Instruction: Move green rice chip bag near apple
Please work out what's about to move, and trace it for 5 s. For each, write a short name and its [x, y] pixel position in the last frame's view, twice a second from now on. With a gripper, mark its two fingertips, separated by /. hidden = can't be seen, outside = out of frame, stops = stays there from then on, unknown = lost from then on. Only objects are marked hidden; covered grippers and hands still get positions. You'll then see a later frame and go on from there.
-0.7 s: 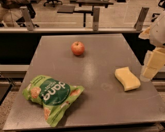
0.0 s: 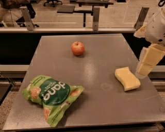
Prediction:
green rice chip bag: [53, 96] [53, 96] [53, 96] [53, 96] [53, 96] [53, 97] [53, 97] [54, 92] [63, 85] [75, 78] [87, 71]
robot gripper: [139, 77]/[135, 35] [117, 75]/[114, 35] [94, 81]/[93, 40] [71, 96]/[73, 53] [58, 109]/[61, 66] [52, 116]/[56, 75] [50, 119]/[55, 81] [55, 110]/[59, 86] [68, 95]/[71, 82] [84, 80]/[85, 74] [96, 73]/[96, 68]

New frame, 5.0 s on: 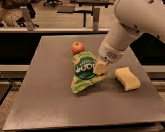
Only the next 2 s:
green rice chip bag: [87, 71] [87, 71] [87, 72] [86, 74] [85, 81]
robot gripper: [96, 73]/[96, 68] [96, 73]/[96, 68] [96, 73]/[96, 68] [95, 77]/[96, 66] [95, 87]/[98, 62]

